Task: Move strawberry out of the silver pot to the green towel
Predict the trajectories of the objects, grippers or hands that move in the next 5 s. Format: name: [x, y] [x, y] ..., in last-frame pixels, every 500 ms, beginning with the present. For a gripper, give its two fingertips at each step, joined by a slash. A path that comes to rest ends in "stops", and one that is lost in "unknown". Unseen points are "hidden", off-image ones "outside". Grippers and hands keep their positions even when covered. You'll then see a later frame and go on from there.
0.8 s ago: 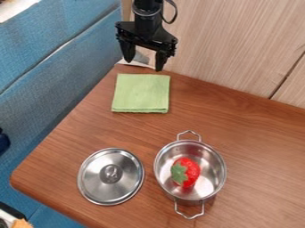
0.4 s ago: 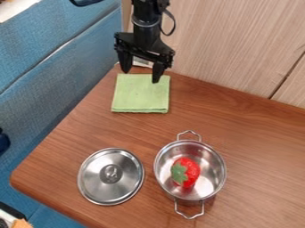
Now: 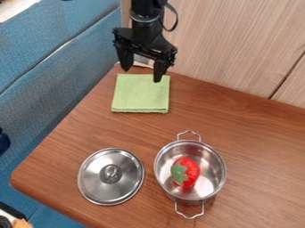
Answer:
red toy strawberry: [185, 173] [185, 173] [185, 173] [185, 173] [185, 172] [183, 153] [166, 99] [151, 73] [147, 75] [144, 78] [141, 82]
black robot gripper: [126, 71]/[156, 82] [141, 105]/[171, 123] [156, 141]/[184, 165] [161, 161]/[186, 189] [164, 167]/[187, 193] [163, 151]/[185, 174] [147, 101]/[172, 116] [135, 77]/[159, 86] [129, 75]/[155, 83] [125, 74]/[152, 82] [120, 73]/[150, 81]

